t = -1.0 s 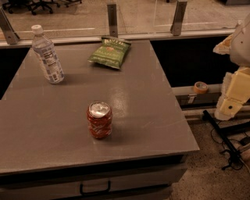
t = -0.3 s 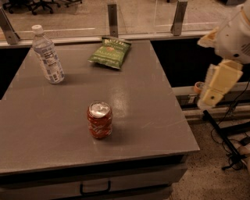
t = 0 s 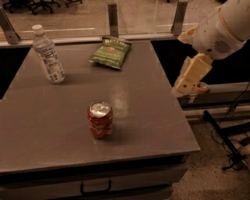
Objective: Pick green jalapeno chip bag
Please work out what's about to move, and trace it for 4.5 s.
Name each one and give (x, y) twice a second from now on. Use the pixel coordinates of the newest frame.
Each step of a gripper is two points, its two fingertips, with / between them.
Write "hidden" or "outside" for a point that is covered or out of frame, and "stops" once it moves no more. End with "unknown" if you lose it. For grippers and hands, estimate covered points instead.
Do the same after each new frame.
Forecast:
green jalapeno chip bag: (111, 53) (111, 53) (111, 53) (111, 53) (111, 53) (111, 53) (111, 53) (110, 52) (107, 50) (110, 48)
robot gripper with yellow fingers: (175, 93)/(179, 38) (146, 86)/(166, 46) (132, 81)/(158, 50) (125, 77)/(154, 51) (116, 73)/(145, 52) (110, 71)/(138, 52) (104, 68)/(129, 51) (101, 65)/(122, 51) (103, 61)/(115, 52) (109, 58)/(116, 52)

